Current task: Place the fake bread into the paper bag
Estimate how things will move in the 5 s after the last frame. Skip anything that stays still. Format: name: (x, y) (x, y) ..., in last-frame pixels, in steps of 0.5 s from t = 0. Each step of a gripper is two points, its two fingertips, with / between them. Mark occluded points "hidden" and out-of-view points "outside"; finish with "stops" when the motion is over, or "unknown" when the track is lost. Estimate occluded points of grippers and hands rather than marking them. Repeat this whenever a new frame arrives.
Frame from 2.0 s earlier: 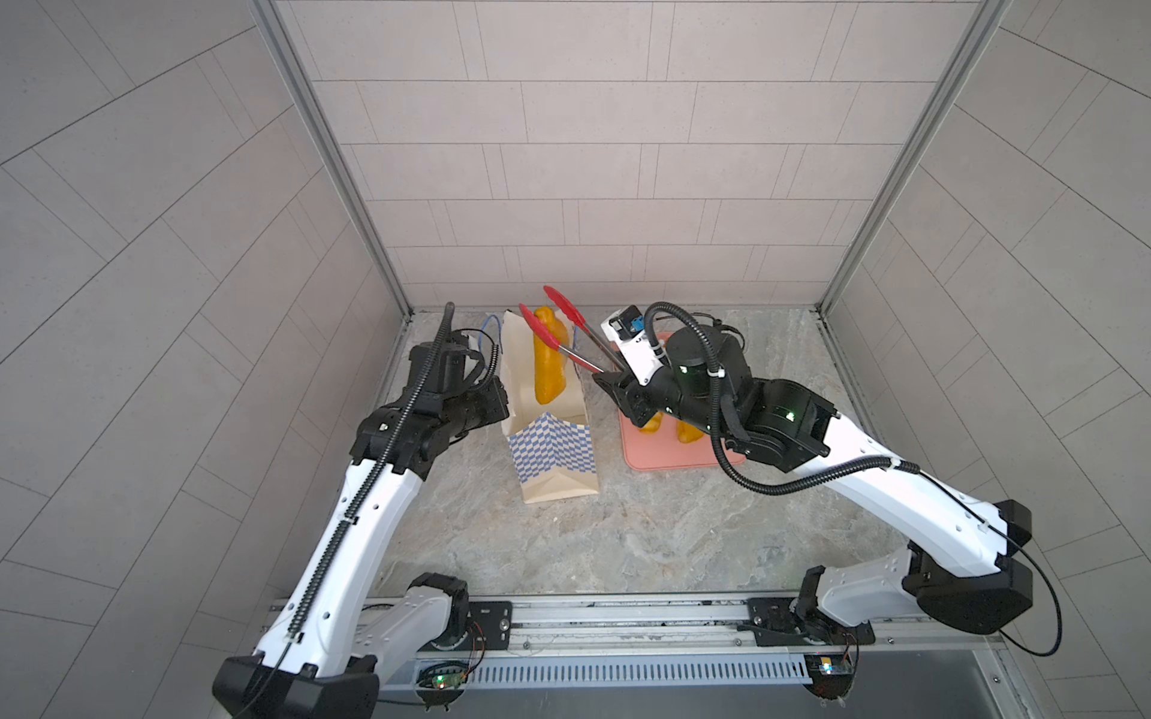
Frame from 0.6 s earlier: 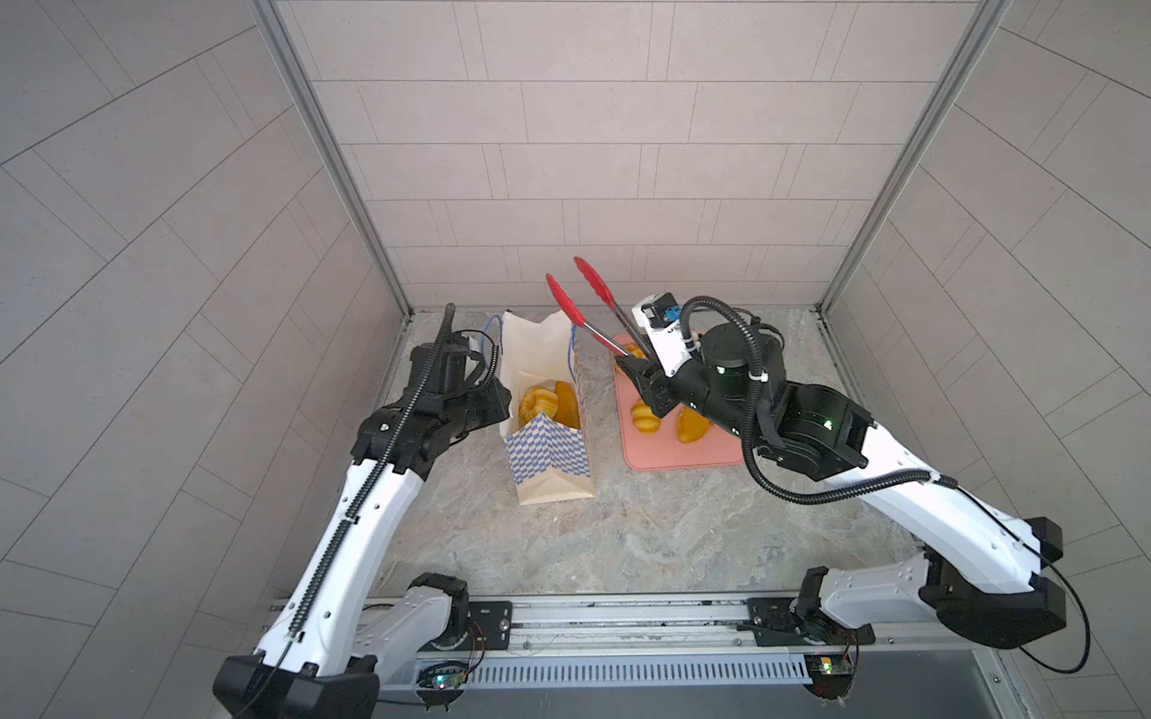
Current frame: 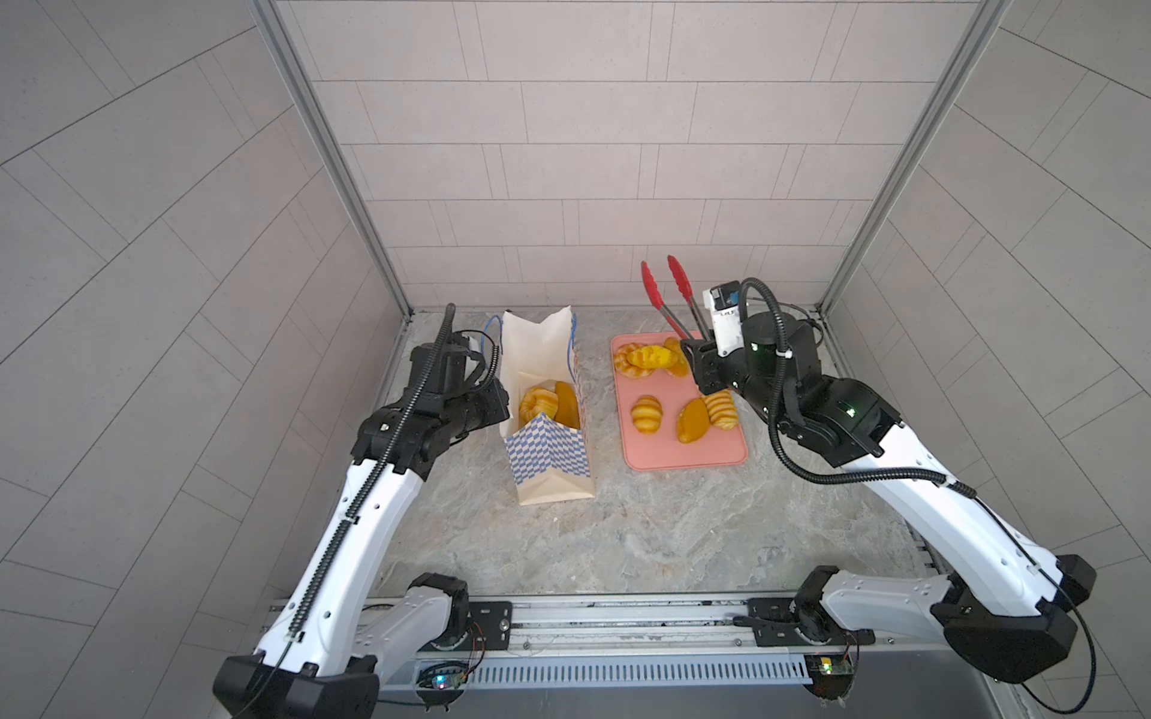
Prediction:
right gripper: (644, 262)/(669, 255) (682, 310)/(701, 310) (691, 366)/(707, 367) (694, 401)/(712, 405) (691, 408)/(717, 416) (685, 405)/(719, 416) (678, 408)/(716, 422) (675, 410)/(713, 425) (677, 412)/(709, 425) (677, 408)/(704, 421) (677, 403)/(704, 417)

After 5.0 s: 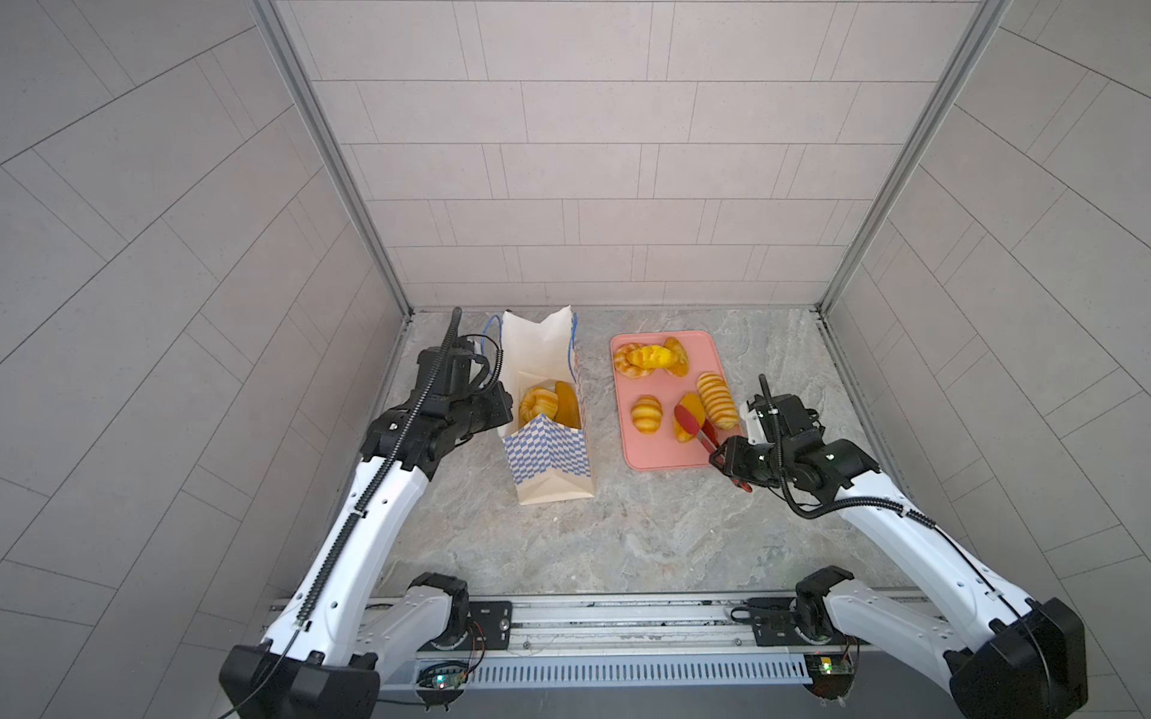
flat oval orange bread: (689, 417) (696, 388) (701, 350) (696, 314) (664, 300) (623, 288) (579, 293) (549, 311) (541, 327) (538, 342) (545, 374)
right gripper: (676, 404)/(703, 419) (683, 377)/(712, 390) (688, 340)/(718, 351) (681, 304)/(714, 316) (649, 290)/(683, 298) (604, 282)/(642, 284) (559, 289)/(599, 284) (529, 311)/(572, 297) (520, 327)/(563, 311) (518, 345)/(558, 325) (520, 349)/(562, 325)

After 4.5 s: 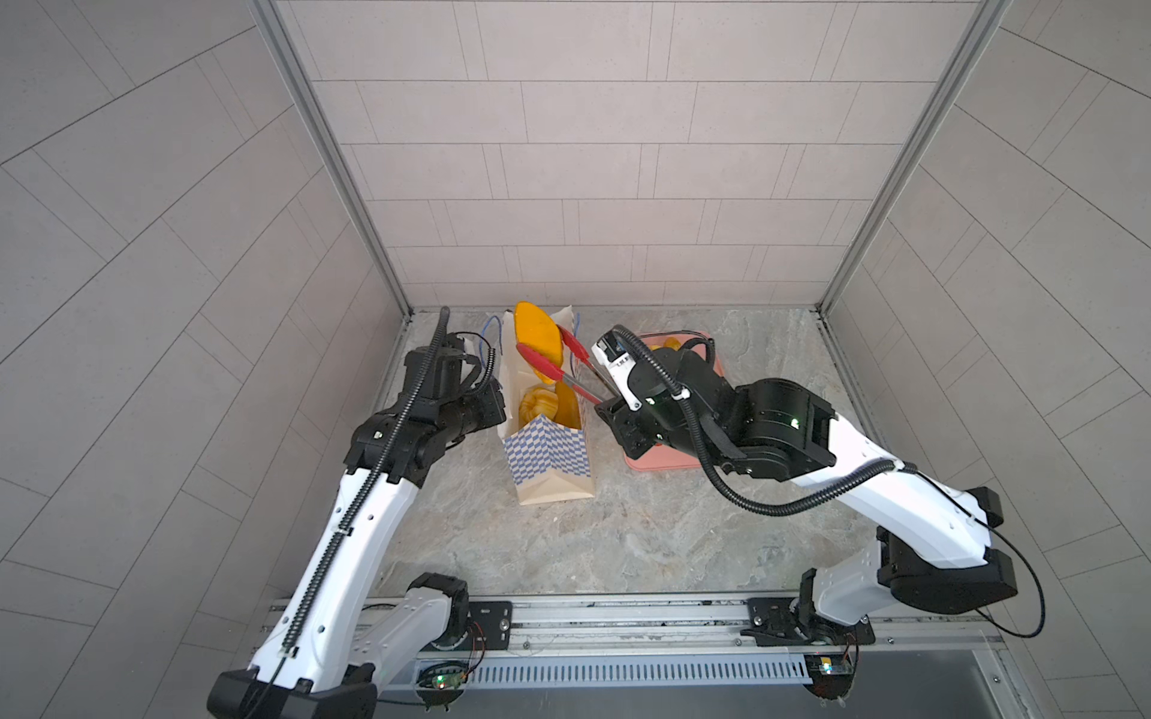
flat oval orange bread: (538, 342) (545, 374) (553, 407) stops
right gripper: (518, 345)/(558, 325) (520, 349)/(562, 325) (521, 353)/(566, 325) (526, 344)/(570, 317) (547, 312)/(593, 288) (595, 291)/(641, 273) (631, 311)/(674, 298) (634, 334)/(676, 321) (637, 357)/(677, 345) (638, 371)/(678, 361) (635, 384)/(675, 376)

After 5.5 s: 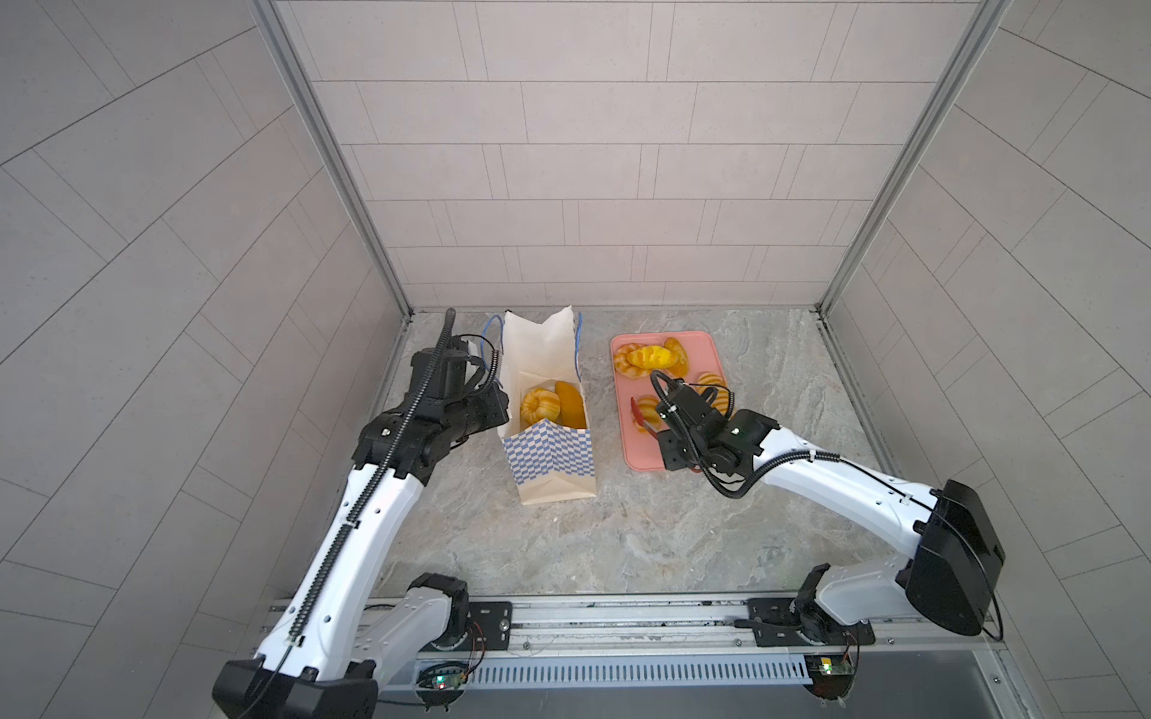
small round striped bun: (646, 413) (646, 413) (646, 413) (646, 413) (650, 410) (656, 398) (664, 381) (671, 362) (677, 338) (676, 318) (660, 302)
right gripper: (631, 397)/(671, 390) (629, 402)/(668, 395) (623, 400)/(661, 396) (626, 405)/(659, 400) (633, 403)/(660, 398) (639, 391)/(667, 387) (646, 374)/(676, 370) (652, 354)/(685, 351) (655, 327)/(691, 326) (654, 307)/(692, 306) (636, 290)/(676, 290)

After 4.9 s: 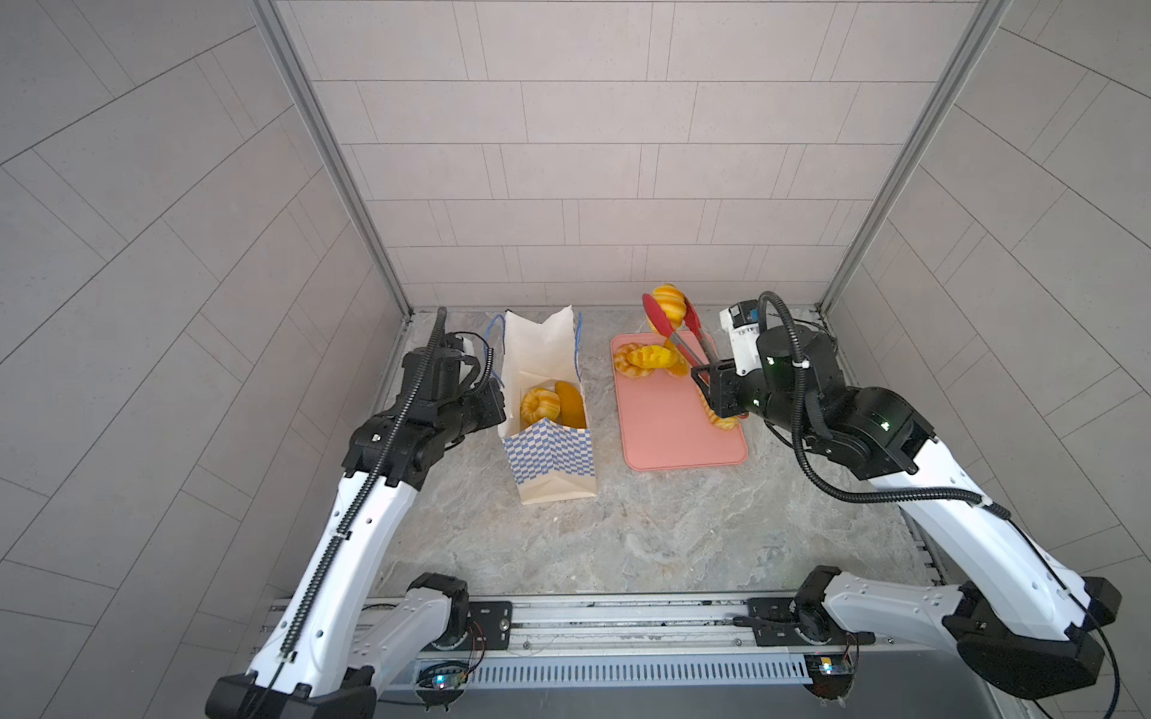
small round striped bun: (667, 306) (642, 292) (604, 289) (565, 297) (556, 311) (554, 329) (545, 346) (545, 365) (545, 393) (540, 411) (540, 412)
right gripper: (644, 295)/(683, 295) (616, 278)/(656, 278) (577, 273)/(620, 270) (536, 288)/(581, 277) (525, 304)/(572, 290) (525, 323)/(569, 306) (518, 344)/(558, 325) (518, 358)/(558, 336) (519, 365)/(559, 337) (520, 368)/(559, 338) (521, 347)/(563, 320)

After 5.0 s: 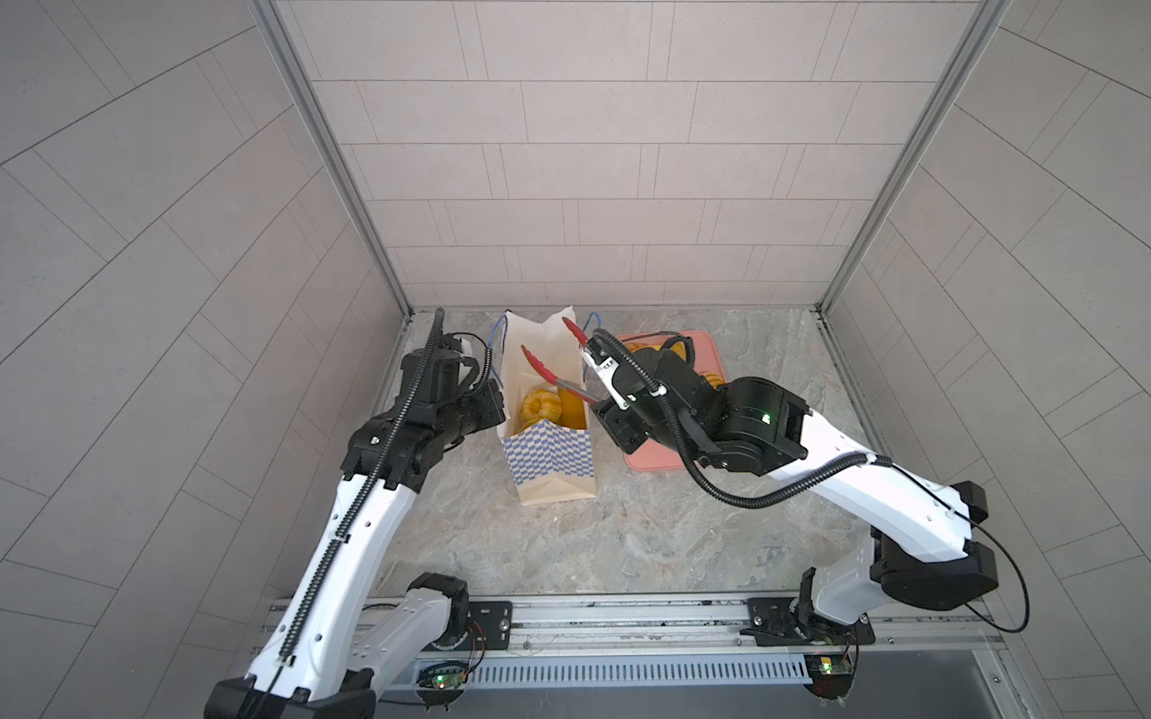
right gripper: (522, 345)/(563, 318) (525, 304)/(570, 275) (581, 271)/(626, 250) (656, 291)/(699, 281) (693, 339)/(730, 332) (696, 360)/(731, 355) (699, 381)/(732, 378) (696, 385)/(728, 381) (698, 385)/(727, 381) stops

